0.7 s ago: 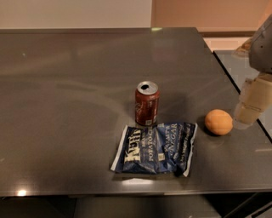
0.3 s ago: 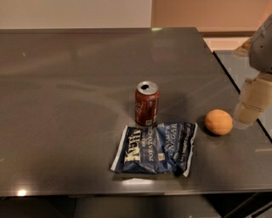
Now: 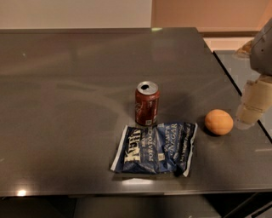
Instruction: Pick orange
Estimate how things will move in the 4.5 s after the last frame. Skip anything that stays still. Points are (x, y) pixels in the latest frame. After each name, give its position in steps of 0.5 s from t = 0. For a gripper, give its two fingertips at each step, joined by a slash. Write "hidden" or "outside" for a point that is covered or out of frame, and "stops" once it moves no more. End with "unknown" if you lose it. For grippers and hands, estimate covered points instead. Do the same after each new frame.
orange: (219, 122) (219, 122) (219, 122) (219, 122) (219, 122) (219, 123) (219, 122) (219, 116) (217, 100) (215, 86)
robot gripper: (234, 56)/(241, 126) (235, 65)/(243, 133) (231, 74)/(241, 138) (225, 82)/(236, 144) (219, 90)/(231, 150) (215, 105)/(222, 142) (214, 109)/(219, 135) (214, 102)/(218, 128) (212, 87)/(217, 112) (211, 73)/(216, 98)

